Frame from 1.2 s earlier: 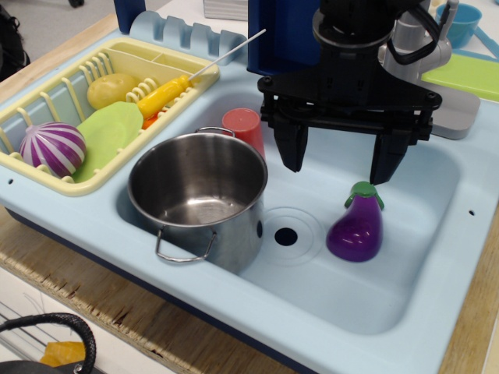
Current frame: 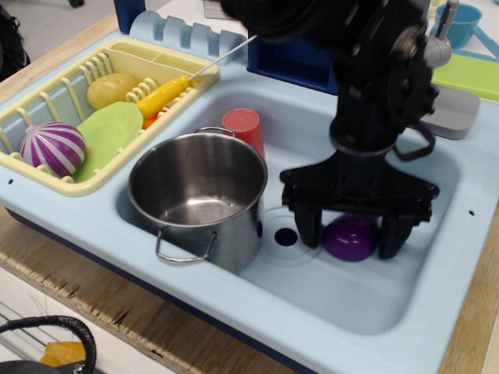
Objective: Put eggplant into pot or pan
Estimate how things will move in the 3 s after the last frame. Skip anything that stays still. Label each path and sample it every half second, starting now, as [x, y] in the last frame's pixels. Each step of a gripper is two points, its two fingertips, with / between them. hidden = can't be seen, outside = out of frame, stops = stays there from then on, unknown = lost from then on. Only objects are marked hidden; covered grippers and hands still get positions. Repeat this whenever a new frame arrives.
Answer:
purple toy eggplant: [354, 225] [349, 210] [339, 177] [313, 139] [264, 133] [215, 149] [186, 158]
black robot gripper: [312, 246]/[385, 258] [311, 230]/[379, 238] [300, 197]/[369, 207] [273, 160]/[344, 169] [223, 158]/[296, 161] [173, 176]/[249, 175] [143, 187]/[221, 183]

